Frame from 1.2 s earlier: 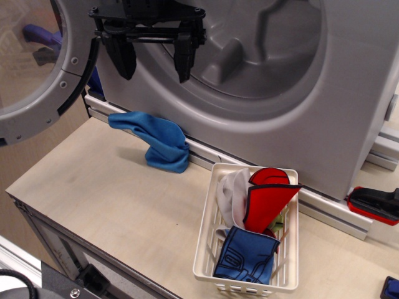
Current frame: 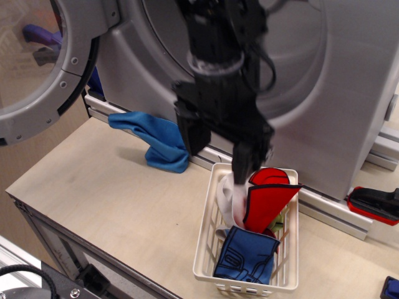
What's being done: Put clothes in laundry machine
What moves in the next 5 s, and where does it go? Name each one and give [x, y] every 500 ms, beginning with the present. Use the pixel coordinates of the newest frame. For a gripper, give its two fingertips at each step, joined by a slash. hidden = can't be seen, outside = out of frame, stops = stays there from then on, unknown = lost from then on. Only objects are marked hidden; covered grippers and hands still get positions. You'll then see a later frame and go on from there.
blue toy jeans: [246, 257] [246, 257] [246, 257] [245, 254] [246, 250] [249, 237] [252, 179] [243, 108] [235, 59] [240, 55] [245, 54]
light grey cloth: [233, 202] [233, 202] [233, 203] [232, 205] [230, 203] [229, 193] [219, 147] [204, 90] [196, 52] [198, 53] [201, 55]
red cloth with black trim: [268, 199] [268, 199] [268, 201] [267, 203] [267, 200] [269, 186] [268, 120] [254, 60] [242, 28] hidden hidden
black robot gripper: [194, 155]/[240, 184] [224, 183]/[255, 222] [238, 202]/[264, 243] [237, 211]/[260, 249] [240, 216]/[254, 238] [246, 209]/[252, 216] [243, 149]/[249, 156] [228, 78]/[234, 85] [217, 32]/[224, 38] [221, 32]/[228, 37] [217, 36]/[235, 42]

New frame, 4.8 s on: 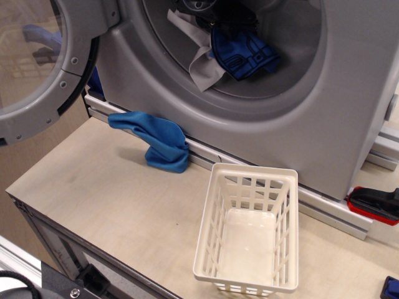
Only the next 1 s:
blue toy jeans: [243, 53] [248, 56] [248, 60]
light grey cloth: [199, 54] [203, 56] [204, 64]
black robot gripper: [223, 32]/[231, 36] [209, 43]/[243, 52] [198, 59]/[238, 72]

